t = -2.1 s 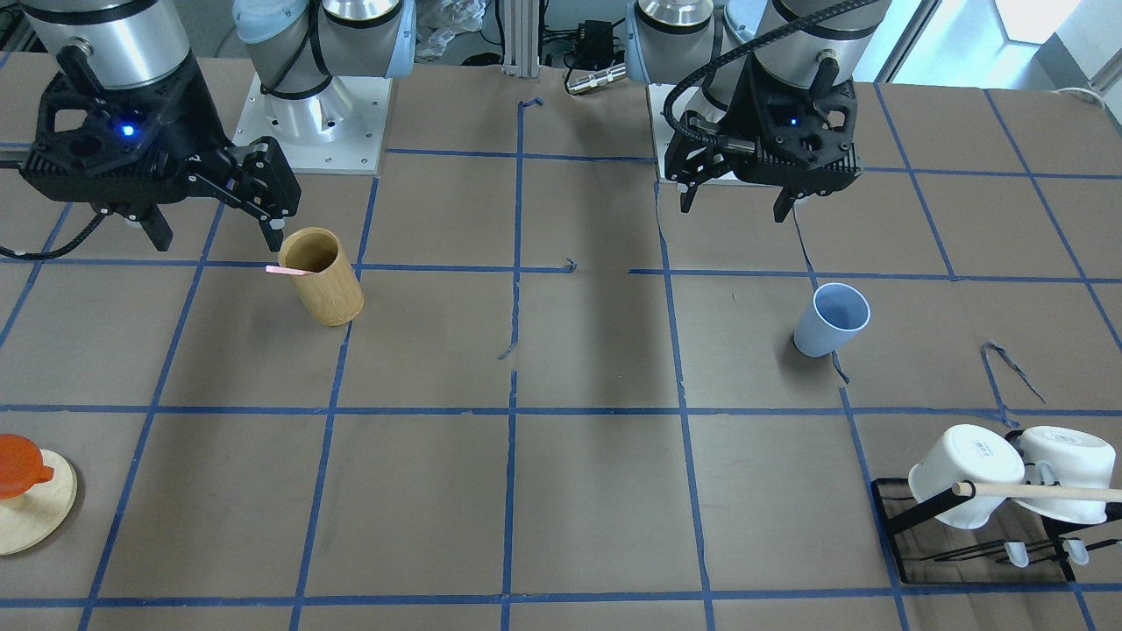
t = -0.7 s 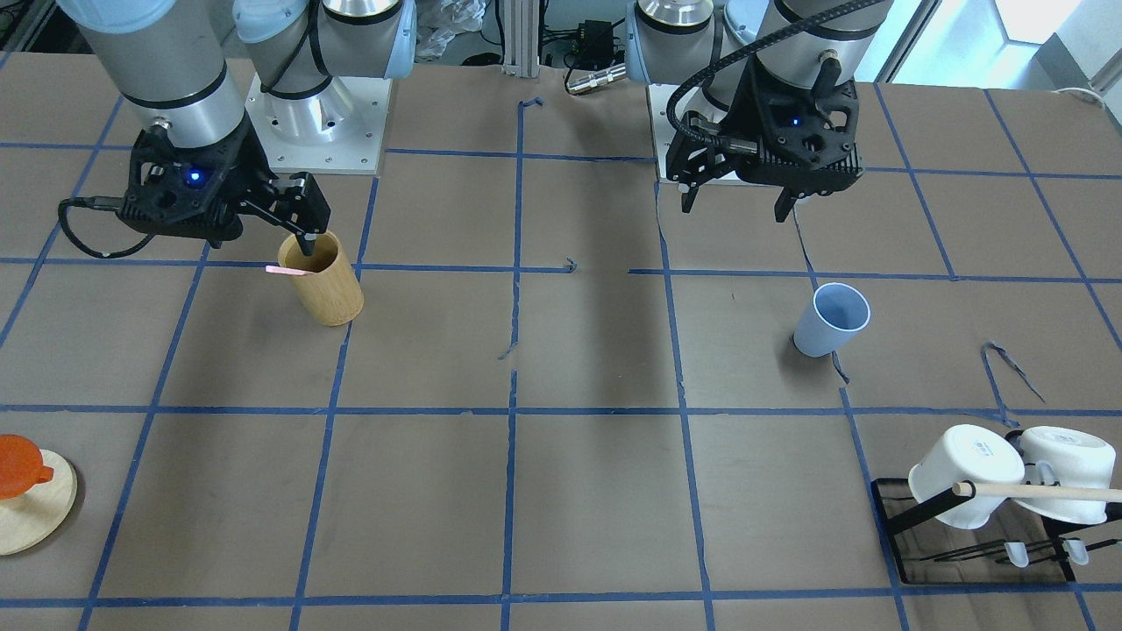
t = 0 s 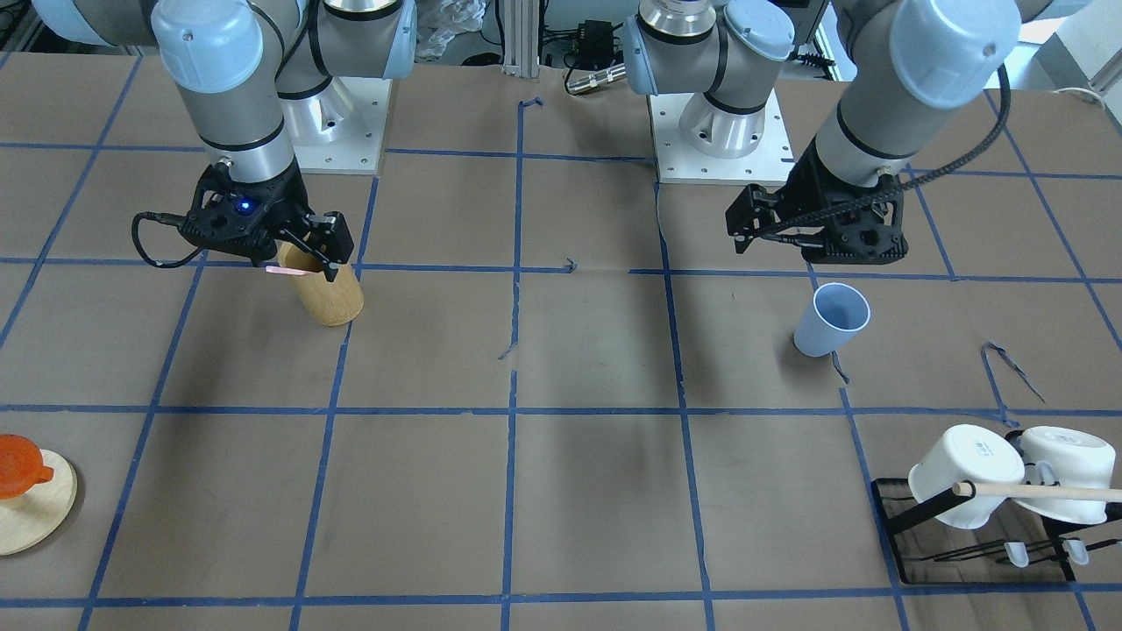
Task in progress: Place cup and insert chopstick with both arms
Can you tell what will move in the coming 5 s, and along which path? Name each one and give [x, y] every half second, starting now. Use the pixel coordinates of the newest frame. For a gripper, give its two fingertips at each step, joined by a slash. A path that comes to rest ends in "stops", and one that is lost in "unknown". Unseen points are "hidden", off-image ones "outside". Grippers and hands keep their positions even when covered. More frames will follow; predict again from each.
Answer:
light blue cup: [831, 319] [831, 319] [830, 319] [830, 319] [792, 332] [728, 356] [641, 388] [555, 420] [500, 443] stops
pink chopstick: [300, 273] [300, 273] [299, 272] [297, 271] [278, 228] [246, 154] [267, 185] [298, 233] [337, 279] [360, 296] [383, 312]
robot's left gripper: [817, 252]/[748, 252] [841, 280]/[782, 278] [829, 296]/[783, 293] [805, 297]/[800, 297] [802, 308]/[797, 308] [719, 330]/[715, 330] [601, 372]/[598, 373] [505, 413]/[501, 414] [490, 424]/[478, 428] [526, 415]/[459, 435] [623, 356]/[543, 368]
robot's right gripper: [329, 279]/[263, 265] [306, 284]/[259, 273] [295, 283]/[269, 277] [286, 279]/[279, 278] [275, 263]/[268, 262] [228, 164]/[220, 162] [215, 170]/[206, 169] [311, 257]/[302, 256] [322, 280]/[313, 279] [325, 281]/[315, 280] [350, 301]/[341, 301]

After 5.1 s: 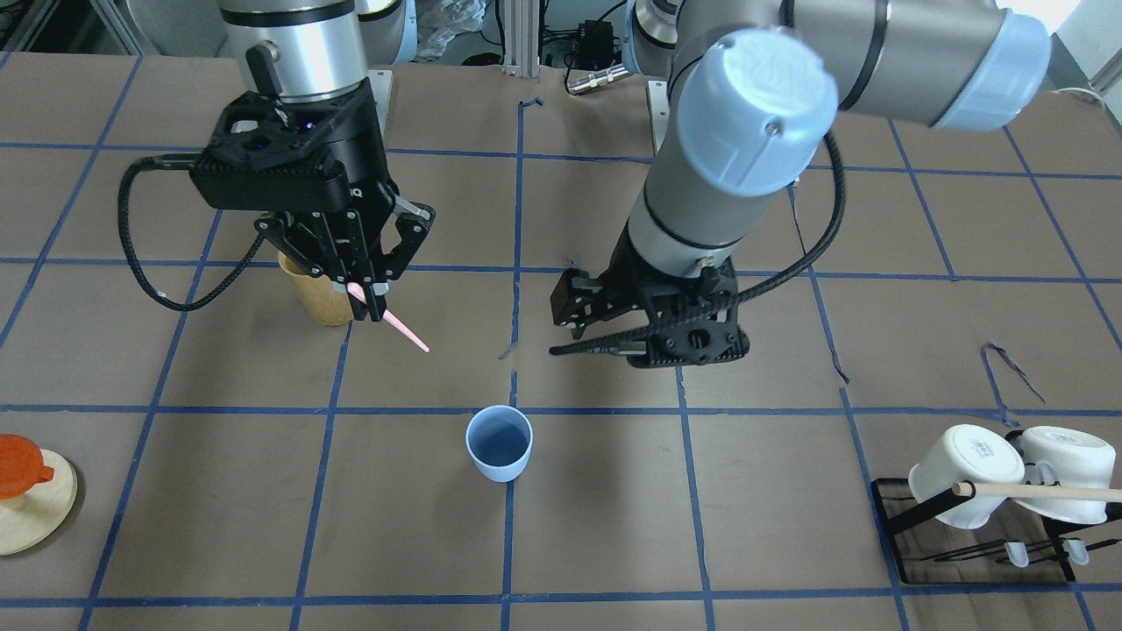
pink chopstick: [389, 317] [434, 352] [480, 386] [490, 405] [487, 418] [484, 429] [482, 429] [477, 438] [470, 459] stops
robot's left gripper: [658, 328]/[576, 336] [758, 226]/[672, 225] [785, 215]/[699, 215] [793, 219]/[707, 219] stops
robot's right gripper: [372, 315]/[363, 315] [440, 371]/[431, 370] [481, 398]/[473, 398] [486, 402]/[479, 401] [482, 420]/[474, 419] [474, 428]/[467, 428] [474, 429]/[466, 428] [479, 430]/[454, 426] [503, 423]/[426, 414] [385, 332]/[297, 331] [310, 233]/[209, 244]

